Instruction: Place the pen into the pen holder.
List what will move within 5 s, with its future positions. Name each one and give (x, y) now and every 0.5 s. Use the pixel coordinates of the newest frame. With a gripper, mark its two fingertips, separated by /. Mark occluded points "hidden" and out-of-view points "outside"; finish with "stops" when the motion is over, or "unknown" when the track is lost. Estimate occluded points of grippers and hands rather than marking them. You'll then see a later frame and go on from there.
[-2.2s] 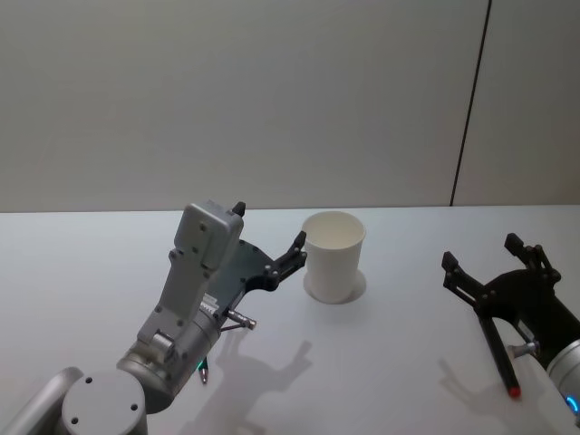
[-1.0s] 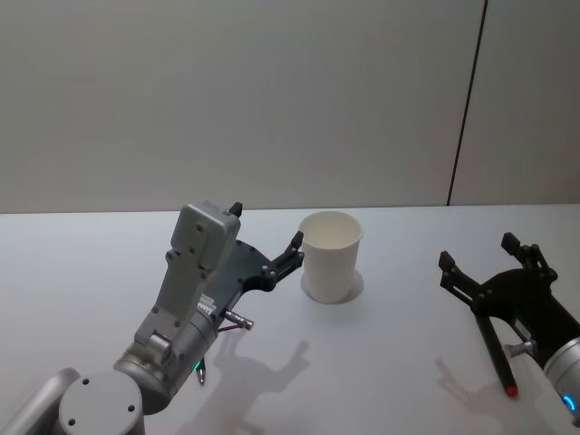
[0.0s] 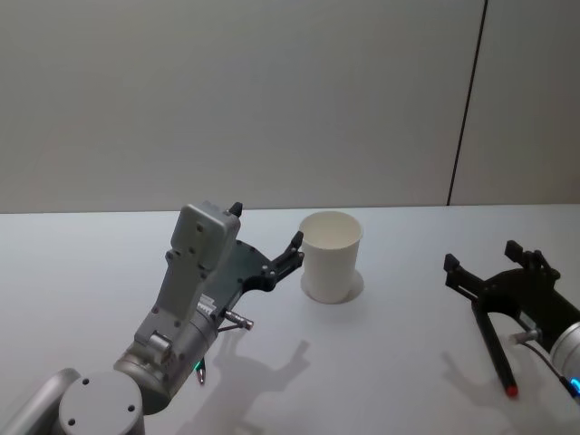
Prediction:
robot's right gripper: (450, 262)/(509, 247) (458, 267)/(515, 256) (453, 274)/(508, 265) (457, 278)/(512, 273) (461, 285)/(517, 284) (458, 296)/(513, 292) (450, 302)/(503, 297) (446, 309)/(499, 303) (444, 312)/(495, 306) (448, 313)/(487, 308) (465, 316)/(481, 314)

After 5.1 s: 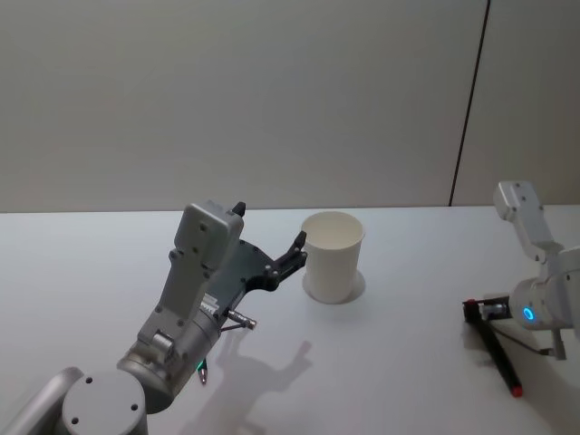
black marker with red ends: (494, 348) (494, 327) (493, 305) (493, 284) (488, 248) (480, 215) (467, 185) (446, 167) (418, 162) (394, 160) (376, 163)
robot's right gripper: (469, 316)/(479, 315) (473, 314)/(482, 313) (473, 283)/(483, 281) (472, 245)/(482, 243) (470, 204)/(481, 202) (464, 168)/(475, 165) (452, 141)/(463, 137) (428, 122)/(440, 118) (398, 121)/(409, 116) (386, 117)/(397, 113) (367, 121)/(377, 118)

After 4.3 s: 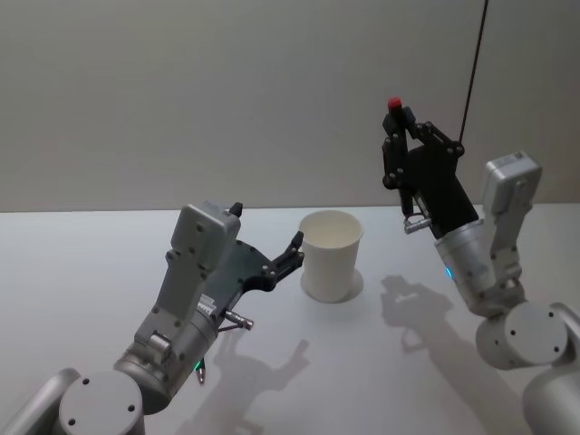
black marker with red ends: (401, 159) (383, 162) (365, 165) (347, 169) (343, 177) (334, 198) (319, 239) stops
robot's right gripper: (391, 118)/(402, 114) (376, 119)/(386, 116) (355, 124)/(365, 121) (339, 130)/(349, 127) (333, 138)/(343, 135) (329, 147)/(339, 144) (315, 156)/(348, 144) (317, 159)/(369, 139) (356, 155)/(409, 138) (400, 165)/(455, 147) (431, 190)/(488, 172)

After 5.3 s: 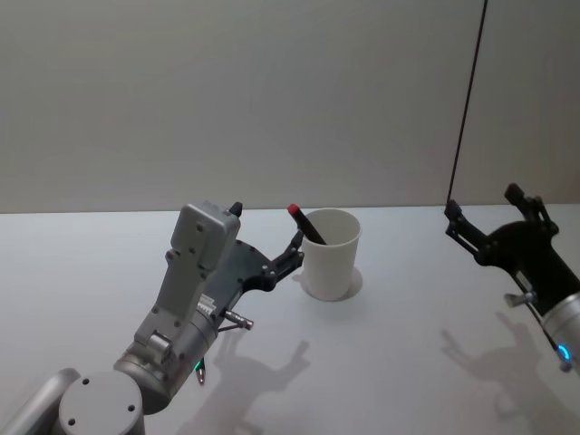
robot's left gripper: (238, 209)/(296, 238) (238, 209)/(296, 238) (238, 209)/(296, 238) (238, 209)/(296, 238) (230, 215)/(288, 243) (207, 233)/(264, 260) (199, 246)/(254, 276) (190, 257)/(244, 287) (173, 273)/(228, 301) (164, 289)/(221, 312) (163, 300)/(222, 315)
robot's right gripper: (450, 207)/(509, 190) (475, 234)/(535, 220) (494, 260)/(553, 247) (498, 271)/(557, 258) (500, 274)/(558, 261) stops

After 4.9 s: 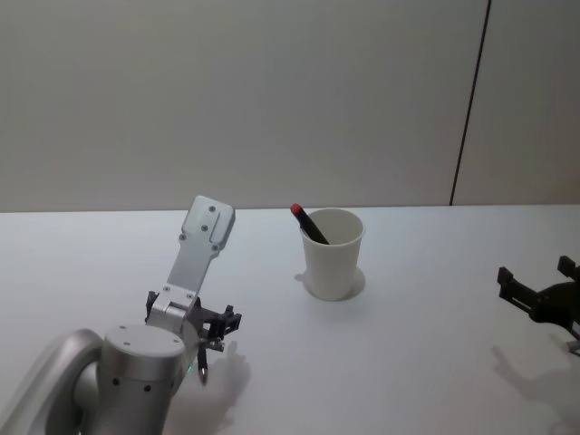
black and silver ballpoint pen: (198, 339) (198, 339) (198, 339) (198, 339) (198, 339) (198, 339) (199, 339) (199, 339) (192, 341) (182, 342) (175, 336)
robot's left gripper: (164, 298)/(222, 315) (162, 308)/(220, 319) (163, 318)/(221, 328) (164, 325)/(221, 335) (162, 329)/(218, 338) (160, 330)/(217, 337) (161, 333)/(218, 339) (166, 338)/(211, 344) (174, 345)/(195, 349) (171, 346)/(185, 349) (166, 341)/(175, 343)

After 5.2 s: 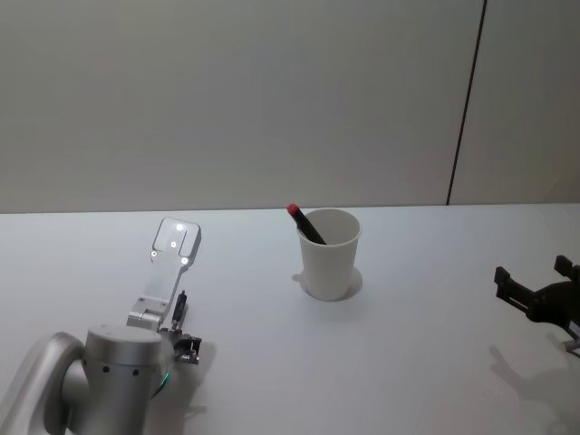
black and silver ballpoint pen: (173, 333) (170, 314) (184, 277) (210, 238) (243, 212) (282, 202) (315, 199) (348, 195) (391, 210) (423, 220) (435, 225)
robot's left gripper: (164, 337)/(173, 339) (162, 320)/(171, 322) (176, 282)/(185, 285) (199, 243)/(207, 247) (226, 220)/(234, 225) (264, 210)/(271, 216) (296, 200)/(303, 207) (334, 202)/(341, 209) (376, 215)/(382, 222) (408, 226)/(414, 234) (419, 230)/(425, 238)

